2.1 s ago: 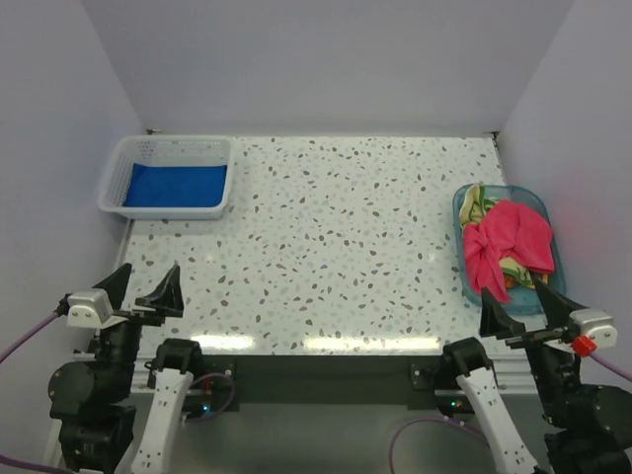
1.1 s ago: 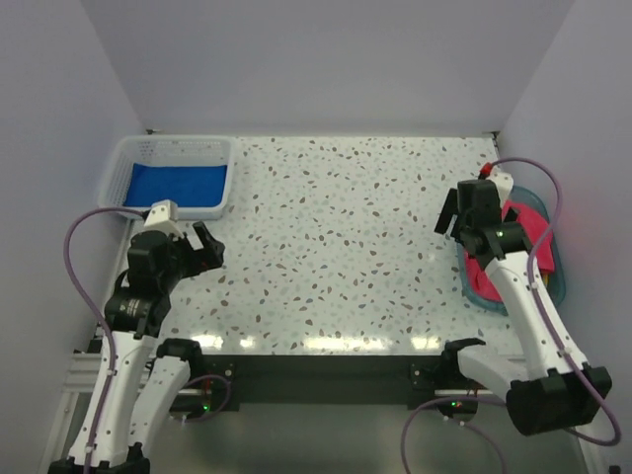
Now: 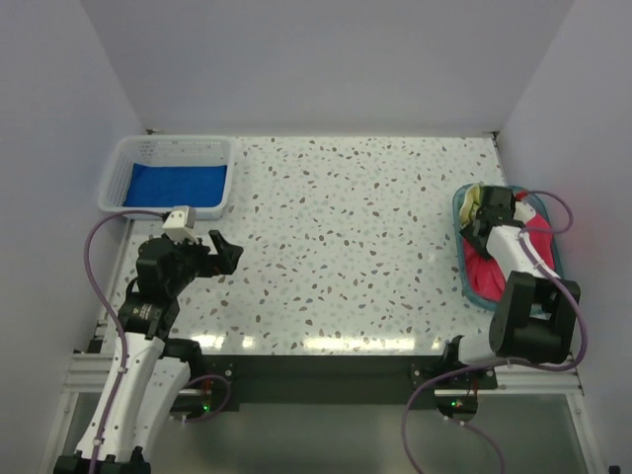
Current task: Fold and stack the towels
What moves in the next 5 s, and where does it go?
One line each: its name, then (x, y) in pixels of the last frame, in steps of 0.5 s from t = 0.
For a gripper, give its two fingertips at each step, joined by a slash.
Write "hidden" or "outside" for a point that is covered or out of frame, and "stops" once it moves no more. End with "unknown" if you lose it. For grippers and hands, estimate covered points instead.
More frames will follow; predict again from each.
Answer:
pink towel: (506, 247) (504, 218) (396, 197) (260, 272) (259, 275) (263, 273) (279, 273) (300, 277) stops
robot's left gripper: (211, 248)/(241, 248) (212, 248)/(242, 248) (211, 248)/(242, 248) (202, 247)/(234, 244) (232, 257)/(254, 255) (272, 256)/(288, 257) (328, 283)/(344, 286) (305, 224)/(327, 226) (275, 199)/(295, 205) stops
robot's right gripper: (470, 239)/(481, 250) (501, 178)/(501, 178) (321, 153)/(321, 153) (278, 320)/(297, 301) (326, 244)/(341, 239) (348, 252)/(364, 248) (374, 244)/(393, 242) (372, 232)/(388, 231) (358, 233)/(369, 231) (364, 239)/(373, 237) (366, 238)/(366, 238)

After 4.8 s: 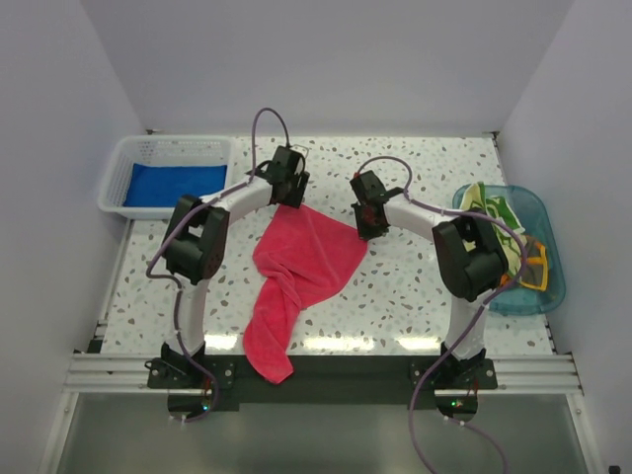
pink towel: (300, 277) (300, 277) (300, 277) (301, 275) (321, 215) (332, 131) (328, 173) (338, 202) (340, 186) (338, 168) (339, 185)
robot's left gripper: (274, 195)/(294, 201) (278, 198)/(293, 203) (280, 199)/(292, 203) (285, 199)/(285, 199) (277, 166)/(277, 166) (255, 63)/(255, 63) (247, 91)/(247, 91) (258, 90)/(258, 90) (278, 101)/(278, 101) (261, 98)/(261, 98) (233, 116)/(233, 116)
robot's right gripper: (366, 238)/(366, 238) (366, 238)/(366, 238) (367, 238)/(367, 238) (367, 237)/(367, 237) (375, 159)/(375, 159) (412, 83)/(412, 83) (455, 91)/(455, 91) (440, 88)/(440, 88) (413, 101)/(413, 101) (440, 96)/(440, 96) (465, 116)/(465, 116)

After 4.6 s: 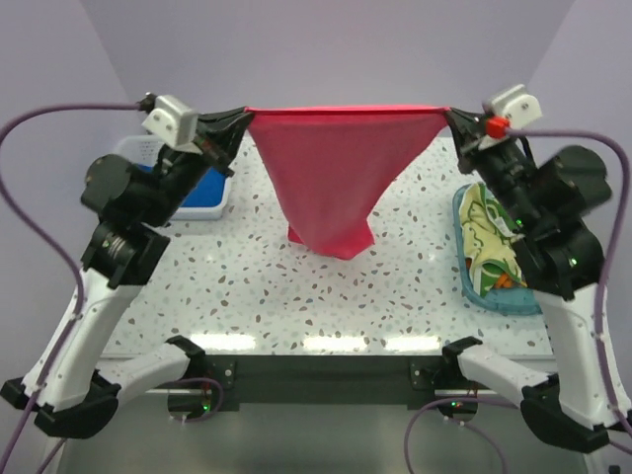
pink towel: (339, 170) (339, 191) (339, 208) (333, 210) (332, 226) (332, 238) (332, 237) (331, 242) (331, 240) (332, 218) (331, 215)
robot's left gripper: (247, 106)/(247, 106) (233, 106)/(233, 106) (273, 102)/(273, 102) (284, 120)/(284, 120) (280, 149)/(280, 149) (283, 193)/(283, 193) (278, 184)/(278, 184) (276, 238)/(276, 238) (275, 248)/(275, 248) (281, 145)/(281, 145) (282, 119)/(282, 119)
robot's right gripper: (452, 106)/(452, 106) (458, 108)/(458, 108) (406, 93)/(406, 93) (395, 119)/(395, 119) (394, 168)/(394, 168) (398, 200)/(398, 200) (397, 184)/(397, 184) (394, 231)/(394, 231) (389, 239)/(389, 239) (397, 138)/(397, 138) (392, 113)/(392, 113)

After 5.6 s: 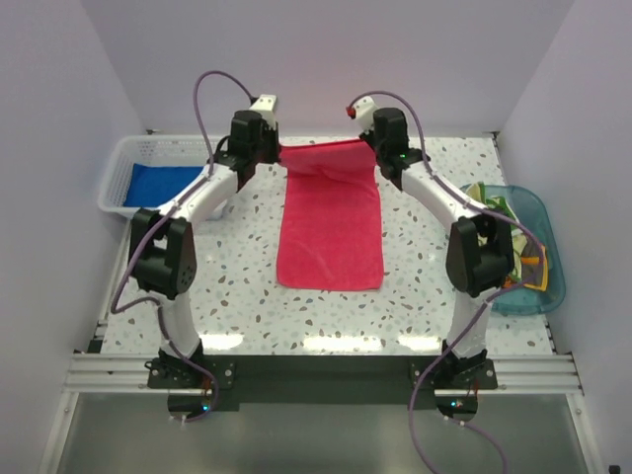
pink towel: (330, 218) (330, 235) (331, 243) (330, 245) (330, 247) (331, 250) stops
robot's left gripper: (278, 147)/(278, 147) (270, 197)/(270, 197) (277, 248)/(277, 248) (275, 255)/(275, 255) (274, 258)/(274, 258) (275, 262)/(276, 262) (277, 282)/(281, 282) (274, 300)/(287, 301) (273, 277)/(285, 277) (290, 281)/(300, 282) (292, 302)/(302, 305)
robot's right gripper: (391, 136)/(391, 136) (389, 184)/(389, 184) (393, 238)/(393, 238) (389, 258)/(389, 258) (386, 254)/(386, 254) (391, 255)/(391, 255) (391, 264)/(391, 264) (381, 277)/(395, 271) (374, 266)/(387, 262) (350, 258)/(363, 254) (343, 267)/(355, 262)

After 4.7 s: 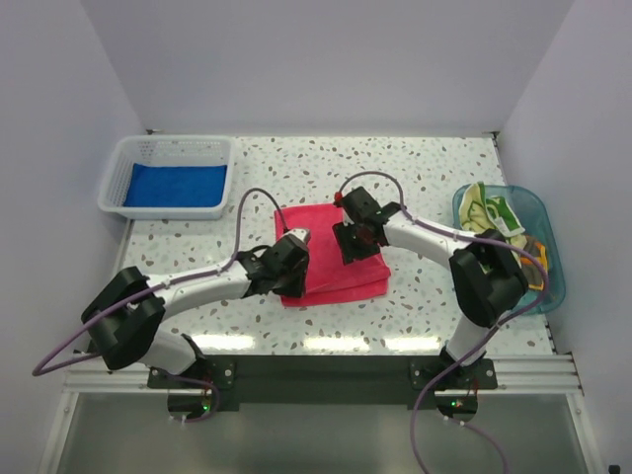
robot's left gripper: (294, 289)/(304, 290) (291, 303)/(301, 306) (289, 304)/(299, 306) (283, 304)/(293, 305) (276, 295)/(290, 297) (270, 298)/(282, 299) (270, 301)/(277, 301) (271, 300)/(277, 301) (270, 301)/(277, 302) (259, 287)/(283, 290) (264, 208)/(279, 211)
robot's right gripper: (345, 262)/(358, 258) (346, 274)/(359, 269) (369, 295)/(382, 291) (376, 289)/(391, 289) (386, 285)/(397, 286) (379, 293)/(388, 295) (385, 288)/(385, 288) (393, 291)/(395, 291) (383, 299)/(383, 299) (378, 264)/(389, 263) (376, 212)/(379, 211)

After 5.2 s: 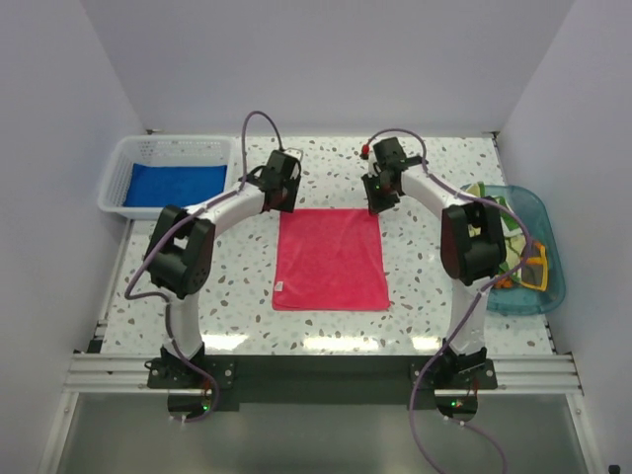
robot's left gripper: (278, 203)/(289, 206) (277, 211)/(288, 215) (275, 197)/(292, 208) (285, 190)/(299, 203) (286, 197)/(297, 209) (287, 204)/(294, 213) (285, 206)/(292, 214) (284, 202)/(292, 209) (283, 202)/(291, 210) (282, 208)/(288, 214) (285, 210)/(285, 210)
robot's right gripper: (371, 213)/(373, 212) (377, 216)/(380, 216) (371, 195)/(378, 189) (370, 212)/(375, 207) stops

